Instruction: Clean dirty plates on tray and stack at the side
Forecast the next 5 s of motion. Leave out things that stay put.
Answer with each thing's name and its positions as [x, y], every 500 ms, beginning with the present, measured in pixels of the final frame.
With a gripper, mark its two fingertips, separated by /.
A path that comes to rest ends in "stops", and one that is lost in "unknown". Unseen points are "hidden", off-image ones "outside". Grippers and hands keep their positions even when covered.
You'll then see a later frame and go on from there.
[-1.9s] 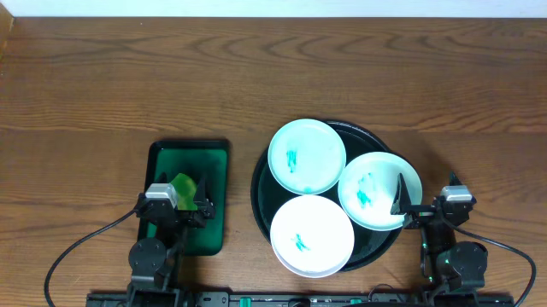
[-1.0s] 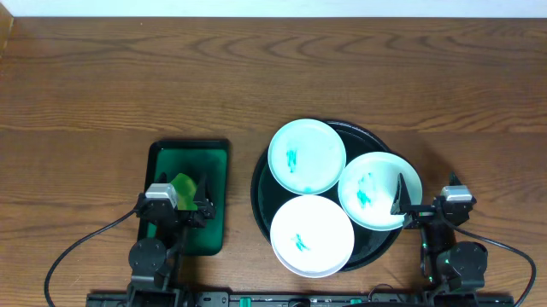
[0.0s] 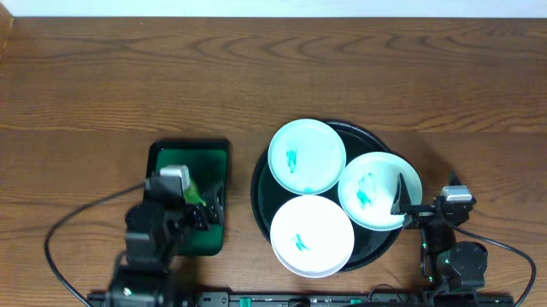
green and yellow sponge: [190, 200] [190, 200] [190, 200] [190, 200] [190, 200] [190, 200] [192, 201] [192, 203] [178, 209] stops
robot's left gripper: [183, 180]/[219, 181] [172, 185]/[212, 179] [177, 208]/[214, 192] [163, 219]/[188, 194] [170, 224]/[185, 202] [163, 218]/[175, 201] [180, 205]/[181, 203] [181, 208]/[182, 208] [160, 193]/[162, 193] [168, 203]/[188, 193] [175, 221]/[190, 214]

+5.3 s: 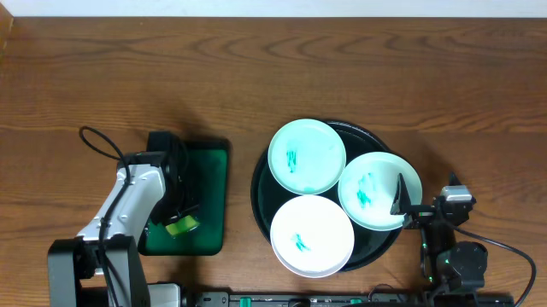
green and yellow sponge: [179, 210] [179, 210] [206, 191] [206, 190] [207, 190] [208, 189] [211, 189] [215, 188] [201, 196] [188, 203] [176, 205]
robot's left gripper: [177, 218]/[190, 212] [184, 216]/[186, 215] [219, 182]/[220, 182] [200, 188]/[223, 183] [187, 185]/[201, 180] [188, 188]/[204, 181] [207, 190]/[210, 188] [208, 190]/[209, 189] [185, 189]/[186, 188] [177, 200]/[178, 200] [160, 203]/[162, 202]

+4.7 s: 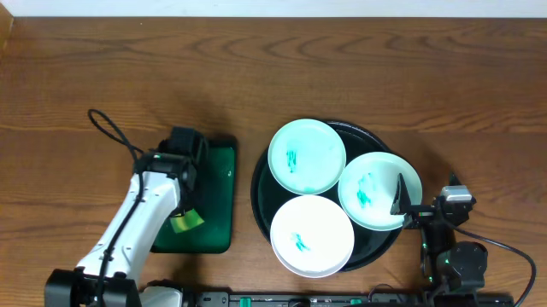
green and yellow sponge: [183, 206] [172, 204] [171, 212] [182, 211] [193, 209] [206, 206] stops
robot's left gripper: [172, 205]/[174, 204] [156, 201]/[158, 201] [156, 211]/[157, 210] [168, 206]/[171, 205] [184, 203]/[189, 203] [197, 205]/[220, 204] [202, 182]/[236, 182] [211, 181]/[225, 181] [200, 182]/[240, 179] [185, 192]/[229, 187] [201, 199]/[211, 198]

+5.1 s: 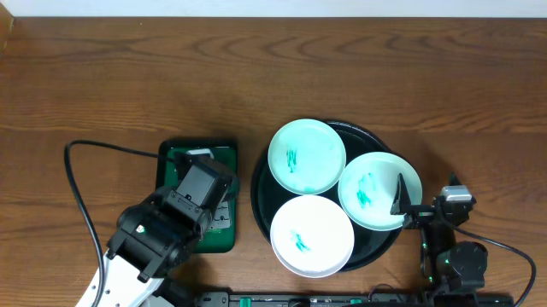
robot's left gripper: [199, 200]/[216, 198] [195, 207]/[216, 204] [194, 204]/[221, 199] [179, 209]/[203, 201] [189, 218]/[212, 211] [191, 216]/[214, 209] [195, 211]/[217, 208] [196, 208]/[217, 206] [204, 206]/[207, 206] [196, 208]/[214, 205] [204, 208]/[207, 207]

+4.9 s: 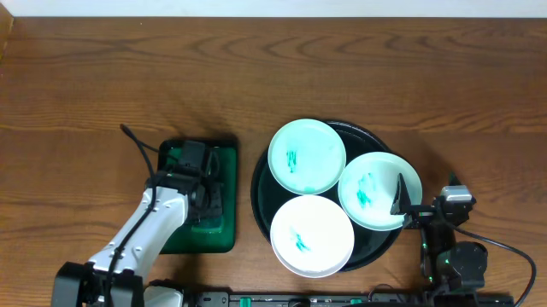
green and yellow sponge: [207, 207] [206, 207] [206, 206] [205, 201] [204, 199] [204, 200] [204, 204] [204, 210] [204, 209] [199, 193] [193, 177]
robot's left gripper: [201, 208]/[209, 207] [204, 208]/[206, 208] [205, 208]/[206, 208] [202, 200]/[203, 200] [204, 198]/[206, 197] [200, 193]/[202, 192] [201, 210]/[203, 210] [201, 213]/[210, 211] [204, 214]/[206, 213] [194, 189]/[196, 188] [186, 177]/[188, 177]

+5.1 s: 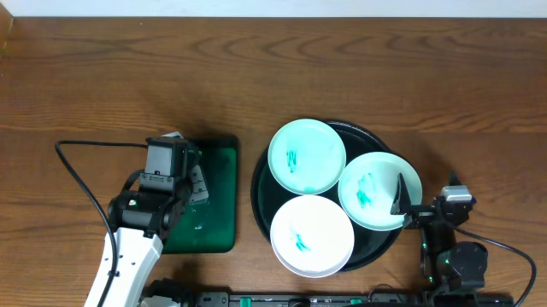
robot's right gripper: [400, 175]/[447, 173] [391, 191]/[436, 184] [358, 177]/[392, 175] [341, 161]/[371, 156] [336, 149]/[356, 147] [334, 145]/[357, 142] [332, 153]/[353, 150] [320, 159]/[339, 156] [334, 157]/[334, 157] [323, 152]/[344, 153] [317, 149]/[336, 148]

